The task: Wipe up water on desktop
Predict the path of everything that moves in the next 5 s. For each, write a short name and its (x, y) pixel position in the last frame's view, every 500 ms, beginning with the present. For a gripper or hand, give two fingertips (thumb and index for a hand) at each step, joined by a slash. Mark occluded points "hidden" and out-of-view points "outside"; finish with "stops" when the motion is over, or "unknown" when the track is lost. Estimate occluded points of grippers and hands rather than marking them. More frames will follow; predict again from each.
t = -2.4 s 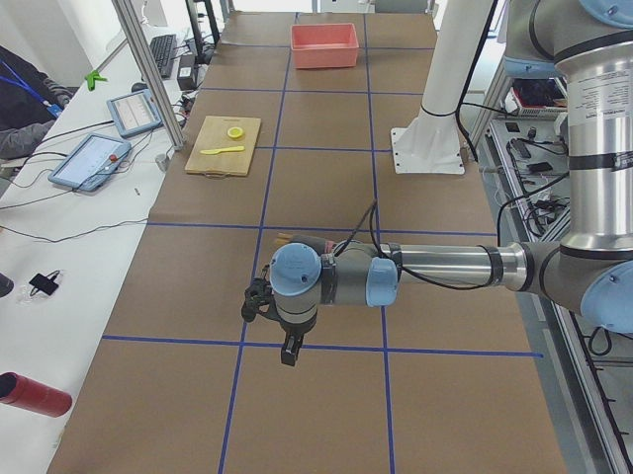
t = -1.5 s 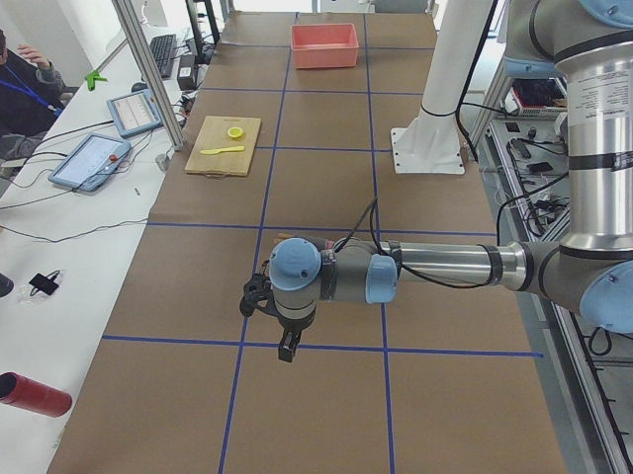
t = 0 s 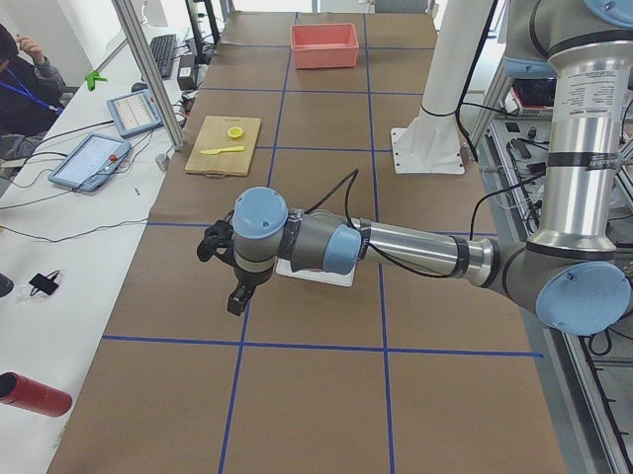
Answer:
dark grey cloth: (309, 254) (309, 254) (309, 254) (309, 254) (309, 254) (309, 254) (308, 254) (307, 254) (305, 252) (301, 249) (294, 239)
person's hand: (21, 46)/(16, 38) (19, 48)/(15, 40) (18, 47)/(14, 39) (19, 45)/(14, 37) (19, 45)/(14, 36) (20, 44)/(15, 35) (18, 42)/(12, 33) (16, 40)/(9, 32) (12, 42)/(6, 34) (5, 49)/(2, 40) (2, 52)/(0, 43)
robot's left gripper: (241, 308)/(260, 276) (242, 287)/(261, 257) (269, 275)/(281, 246) (285, 267)/(294, 239) (292, 258)/(299, 237) (295, 251)/(297, 244) (294, 250)/(297, 243) (294, 251)/(297, 241) (295, 246)/(295, 245) (294, 239)/(294, 238) (287, 229)/(288, 228)

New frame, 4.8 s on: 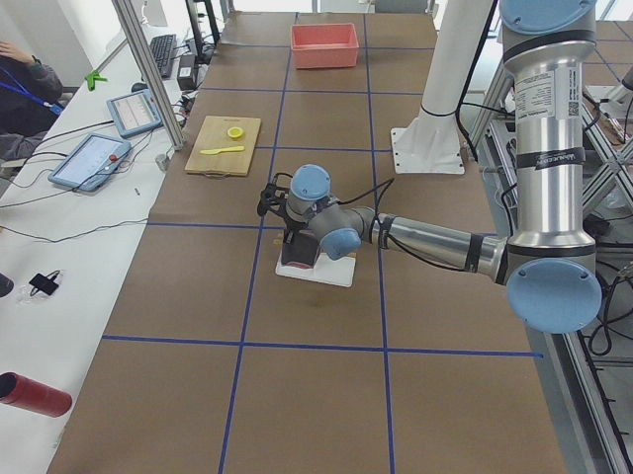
dark grey cloth: (300, 248) (288, 231) (279, 204) (274, 158) (278, 132) (282, 107) (287, 91) (293, 87) (298, 83) (301, 78) (300, 71)
robot's left gripper: (290, 234)/(291, 233) (283, 221)/(283, 220) (267, 188)/(267, 187) (269, 147)/(269, 146) (277, 118)/(277, 117) (276, 95)/(276, 94) (286, 77)/(285, 76) (297, 70)/(297, 70) (300, 71)/(300, 70) (300, 75)/(300, 74) (301, 101)/(293, 84)
robot's right gripper: outside outside (316, 3)/outside (309, 18)/(297, 11) (303, 42)/(289, 35) (309, 72)/(292, 61) (313, 88)/(297, 77) (311, 91)/(299, 81) (309, 90)/(299, 83) (304, 87)/(303, 86) (298, 82)/(298, 81)

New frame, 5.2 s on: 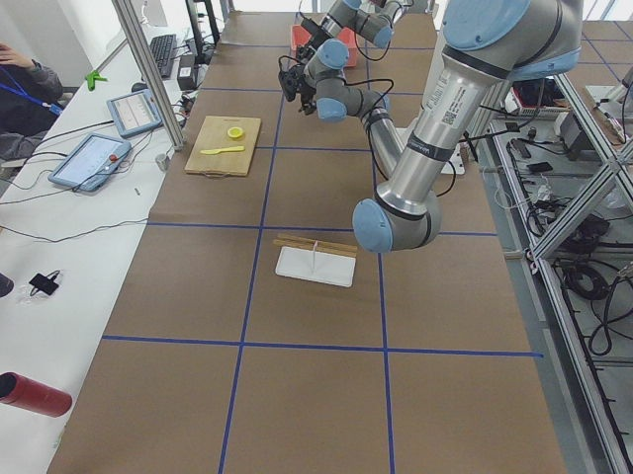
dark grey cloth: (300, 68) (291, 66) (287, 67) (291, 71) (304, 78) (319, 86) (322, 98) (319, 114) (317, 128) (319, 134) (324, 124)
robot's left gripper: (299, 110)/(291, 89) (288, 150)/(287, 127) (269, 196)/(278, 173) (251, 271)/(268, 245) (259, 338)/(278, 305) (263, 351)/(281, 316) stops
robot's right gripper: (295, 78)/(294, 78) (285, 70)/(285, 69) (287, 70)/(287, 70) (294, 71)/(293, 70) (305, 75)/(305, 74) (324, 77)/(324, 77) (330, 83)/(330, 83) (328, 100)/(327, 99) (323, 124)/(323, 124) (326, 131)/(326, 131) (332, 98)/(332, 98)

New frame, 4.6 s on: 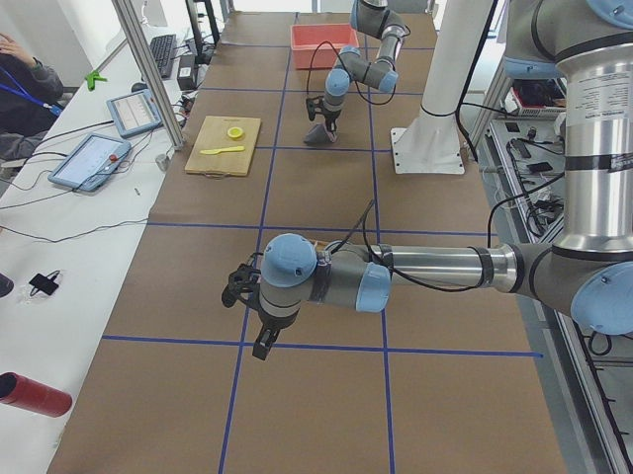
dark grey cloth: (319, 135) (325, 121) (330, 106) (331, 109) (327, 130) (322, 119) (317, 78) (311, 37) (316, 14) (330, 11) (327, 13)
robot's right gripper: (328, 127)/(328, 127) (332, 91)/(331, 90) (337, 80)/(337, 79) (337, 99)/(337, 99) (330, 133)/(330, 133) (339, 115)/(338, 115) (328, 77)/(328, 76) (309, 31)/(309, 30) (325, 7)/(325, 7) (335, 11)/(334, 10) (332, 14)/(332, 14)

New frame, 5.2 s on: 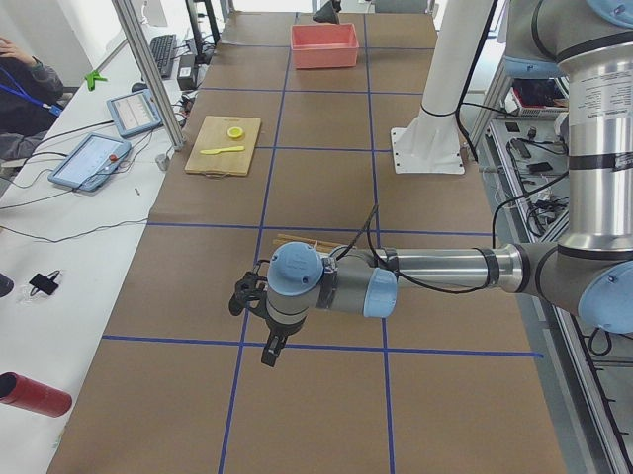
dark grey cloth: (326, 14) (325, 25) (324, 36) (323, 48) stops
robot's right gripper: (332, 15)/(332, 15) (334, 18)/(331, 12) (332, 18)/(328, 9) (316, 20)/(313, 11) (307, 11)/(306, 1) (317, 8)/outside stops

